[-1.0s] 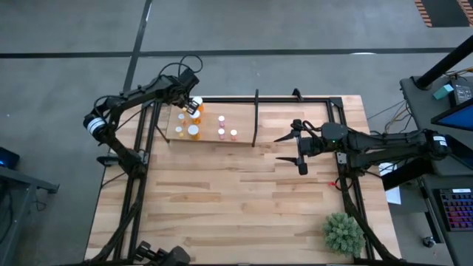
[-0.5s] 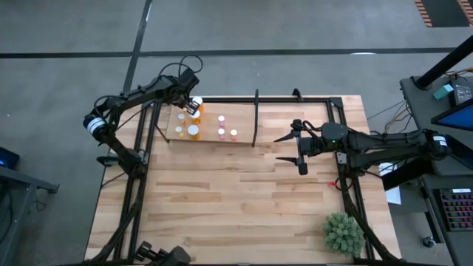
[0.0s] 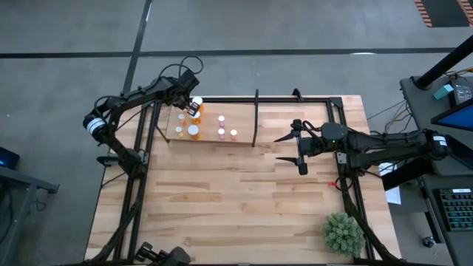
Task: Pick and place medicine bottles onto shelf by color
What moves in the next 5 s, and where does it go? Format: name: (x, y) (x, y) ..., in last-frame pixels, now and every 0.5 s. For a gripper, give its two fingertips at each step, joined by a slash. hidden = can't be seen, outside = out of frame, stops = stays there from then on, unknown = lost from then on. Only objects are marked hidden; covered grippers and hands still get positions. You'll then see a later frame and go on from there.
robot's left gripper: (182, 102)/(182, 102) (182, 102)/(182, 102) (183, 103)/(183, 103) (182, 102)/(182, 102) (183, 98)/(183, 98) (186, 95)/(186, 95) (179, 98)/(179, 98) (180, 100)/(180, 100) (180, 98)/(180, 98) (197, 123)/(197, 123) (187, 148)/(187, 148)
robot's right gripper: (276, 157)/(274, 142) (276, 157)/(274, 142) (276, 157)/(274, 142) (276, 157)/(274, 142) (276, 157)/(274, 142) (276, 157)/(274, 142) (276, 157)/(274, 142) (276, 157)/(274, 142) (276, 157)/(274, 142) (279, 158)/(277, 143) (296, 155)/(295, 141)

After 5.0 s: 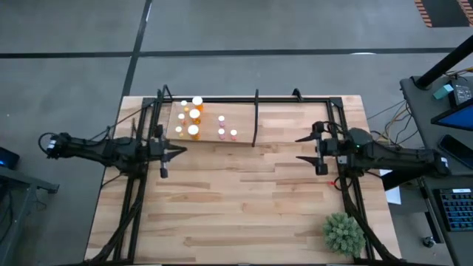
robot's left gripper: (187, 148)/(187, 148) (185, 152)/(185, 152) (190, 157)/(190, 157) (191, 159)/(191, 159) stops

